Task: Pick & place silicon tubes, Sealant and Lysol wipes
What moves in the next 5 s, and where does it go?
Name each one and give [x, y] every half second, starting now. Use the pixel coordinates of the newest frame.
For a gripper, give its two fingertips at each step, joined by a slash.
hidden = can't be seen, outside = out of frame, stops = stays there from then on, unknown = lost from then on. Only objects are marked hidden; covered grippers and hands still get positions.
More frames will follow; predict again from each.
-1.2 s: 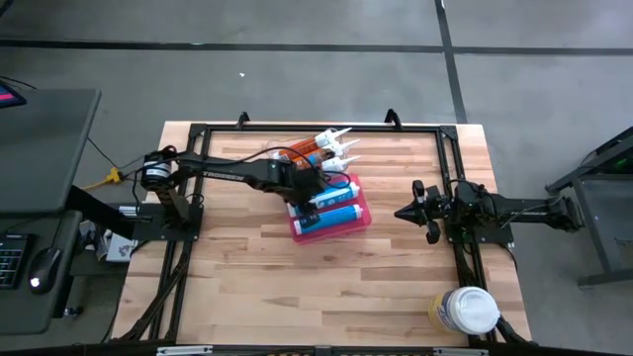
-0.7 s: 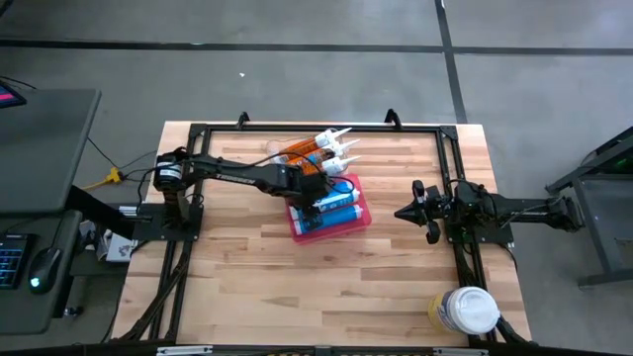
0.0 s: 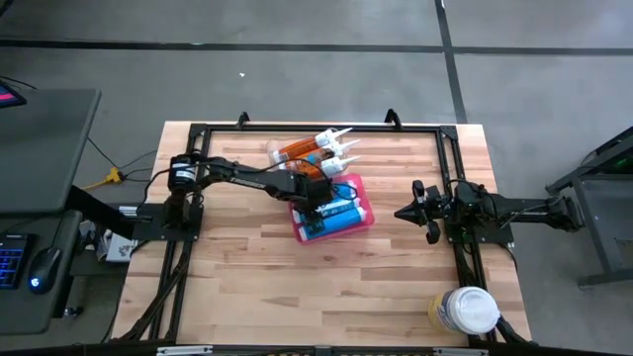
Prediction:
robot's left gripper: [315, 207]/[318, 217] [314, 200]/[320, 219] [325, 196]/[330, 214] [345, 201]/[347, 210] [362, 217]/[362, 217] [339, 215]/[339, 215] [300, 206]/[300, 206] [272, 203]/[272, 203] [257, 204]/[257, 204] [253, 211]/[253, 211] [252, 209]/[252, 209]

